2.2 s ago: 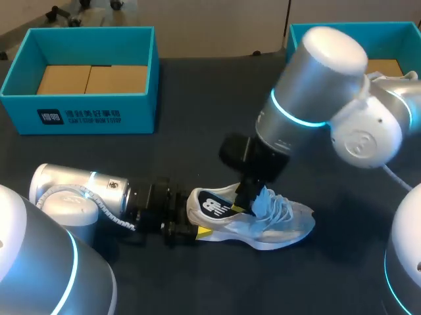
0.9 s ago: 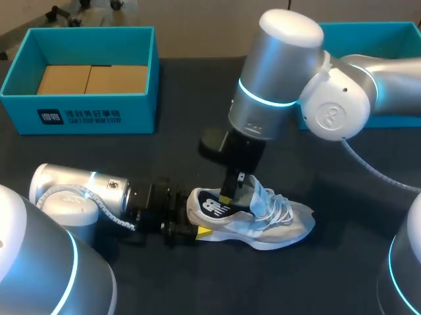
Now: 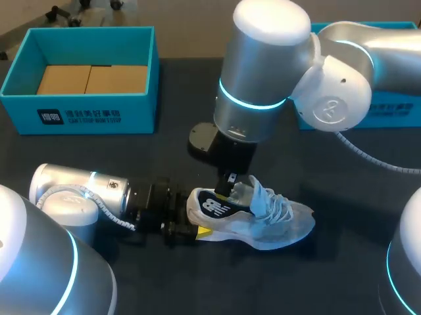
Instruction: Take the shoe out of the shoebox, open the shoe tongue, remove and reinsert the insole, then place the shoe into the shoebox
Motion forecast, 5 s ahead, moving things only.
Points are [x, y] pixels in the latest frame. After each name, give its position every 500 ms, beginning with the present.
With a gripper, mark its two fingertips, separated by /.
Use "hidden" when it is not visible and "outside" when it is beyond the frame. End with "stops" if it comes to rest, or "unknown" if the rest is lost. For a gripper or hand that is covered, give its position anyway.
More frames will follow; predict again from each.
robot's right gripper: [222, 198]/[222, 198] [215, 205]/[220, 196] [216, 207]/[220, 199] [217, 209]/[222, 202] [217, 213]/[222, 205] [218, 211]/[218, 211] [218, 207]/[218, 207] [223, 201]/[223, 201] [225, 195]/[227, 192] [224, 195]/[229, 184] [221, 197]/[226, 189]

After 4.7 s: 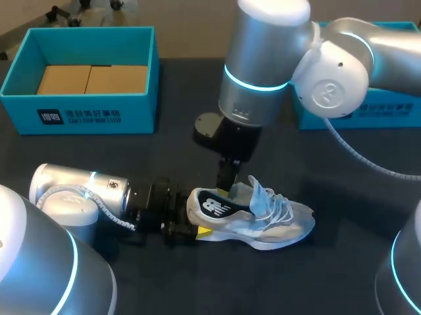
robot's right gripper: [223, 195]/[228, 184] [220, 198]/[224, 190] [216, 201]/[220, 195] [216, 206]/[219, 201] [218, 205]/[219, 203] [218, 206]/[218, 205] [221, 203]/[221, 203] [221, 204]/[221, 203] [215, 203]/[215, 203] [215, 203]/[215, 203] [219, 197]/[219, 197]

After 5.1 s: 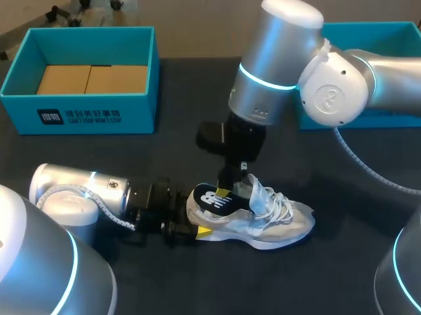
robot's right gripper: [220, 196]/[220, 196] [219, 190]/[219, 190] [217, 189]/[217, 185] [218, 193]/[219, 187] [222, 189]/[222, 183] [222, 187]/[221, 181] [218, 185]/[218, 184] [218, 182]/[218, 182] [220, 182]/[219, 181] [221, 182]/[219, 178] [219, 185]/[216, 182]

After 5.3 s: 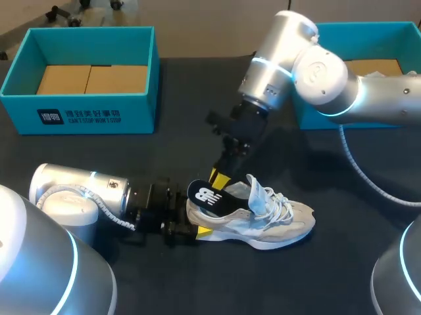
black insole with white logo: [239, 209] [239, 209] [239, 209] [239, 209] [234, 205] [229, 200] [225, 196] [219, 188] [213, 173] [211, 161] [202, 142]
robot's right gripper: [217, 189]/[214, 186] [215, 193]/[212, 191] [214, 196]/[211, 194] [212, 196]/[212, 196] [210, 191]/[210, 191] [206, 184]/[206, 184] [203, 179]/[203, 179] [192, 167]/[192, 167] [191, 148]/[190, 148] [189, 127]/[189, 127] [187, 124]/[186, 123]

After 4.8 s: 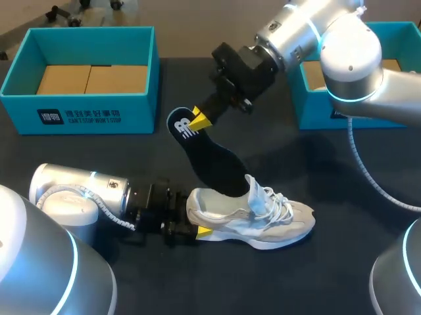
black insole with white logo: [210, 155] [200, 126] [206, 104] [224, 99] [242, 95] [256, 95] [267, 99] [287, 105] [292, 106] [288, 103] [287, 102]
robot's right gripper: [190, 129]/[190, 128] [181, 103]/[180, 103] [200, 74]/[199, 74] [207, 75]/[207, 75] [237, 52]/[237, 51] [257, 63]/[257, 62] [266, 53]/[266, 52] [299, 60]/[299, 59] [305, 59]/[305, 59] [296, 57]/[296, 56] [296, 56]/[296, 55]

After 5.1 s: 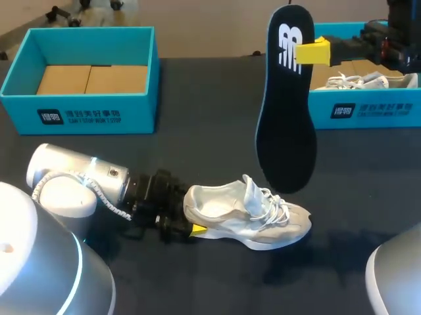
robot's left gripper: [209, 201]/[206, 229] [205, 200]/[201, 228] [198, 196]/[192, 225] [196, 192]/[189, 222] [196, 189]/[190, 219] [197, 192]/[191, 223] [197, 190]/[191, 220] [196, 190]/[190, 221] [199, 182]/[192, 213] [212, 172]/[204, 203] [234, 174]/[228, 204]

